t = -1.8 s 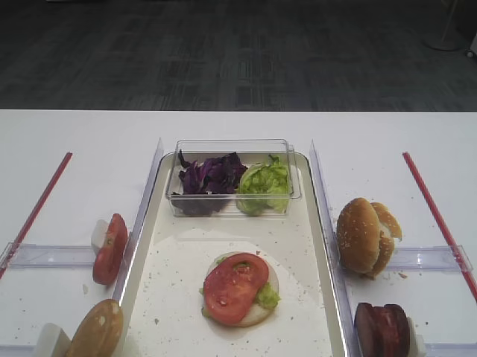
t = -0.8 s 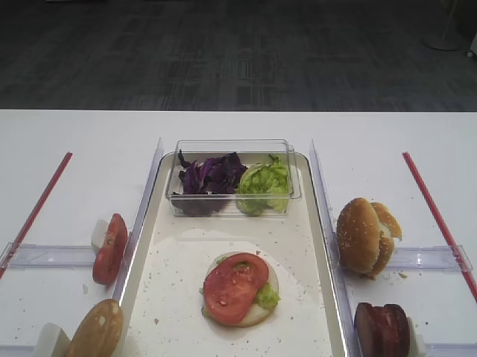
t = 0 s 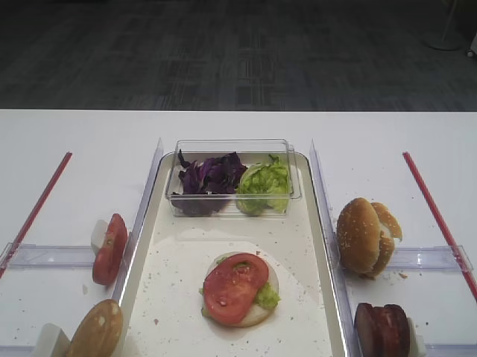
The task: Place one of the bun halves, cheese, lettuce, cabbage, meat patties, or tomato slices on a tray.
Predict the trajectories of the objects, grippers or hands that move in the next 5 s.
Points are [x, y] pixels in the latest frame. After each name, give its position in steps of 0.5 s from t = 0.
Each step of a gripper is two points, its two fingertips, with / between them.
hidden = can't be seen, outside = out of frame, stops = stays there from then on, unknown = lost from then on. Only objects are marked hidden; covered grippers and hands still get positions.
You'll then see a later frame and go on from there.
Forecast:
robot's right gripper: outside outside outside [448, 307]/outside [334, 312]/[391, 307] [317, 326]/[374, 320] [311, 328]/[368, 323] [310, 326]/[365, 320] [310, 336]/[363, 330] [321, 337]/[362, 331] [354, 335]/[365, 332]

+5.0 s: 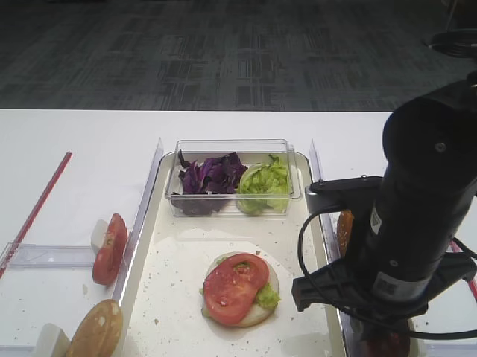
round meat patty slice: [365, 331] [365, 329] [352, 297] [341, 272] [330, 247] [307, 243] [270, 248] [228, 258] [229, 272] [232, 281] [245, 284]
robot's right gripper: [351, 335]/[366, 332] [354, 331]/[365, 328] [346, 295]/[357, 293] [339, 283]/[350, 281] [313, 245]/[323, 243] [320, 237]/[330, 236] [250, 239]/[259, 239] [225, 245]/[235, 246] [227, 261]/[236, 262] [225, 269]/[233, 270] [220, 276]/[268, 274]

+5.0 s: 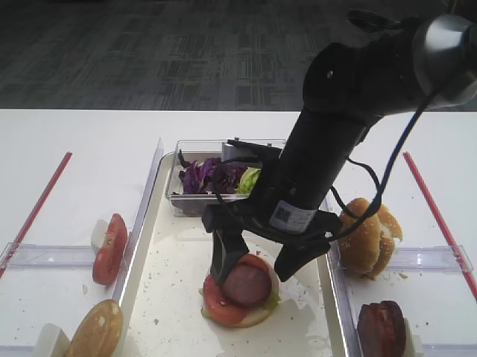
robot's right gripper: [220, 275]/[266, 274] [217, 271]/[269, 270] [205, 211]/[259, 212] [235, 184]/[292, 182] [296, 187]/[354, 176] [393, 150]/[454, 151] [434, 144]/outside [470, 218]/outside outside outside outside

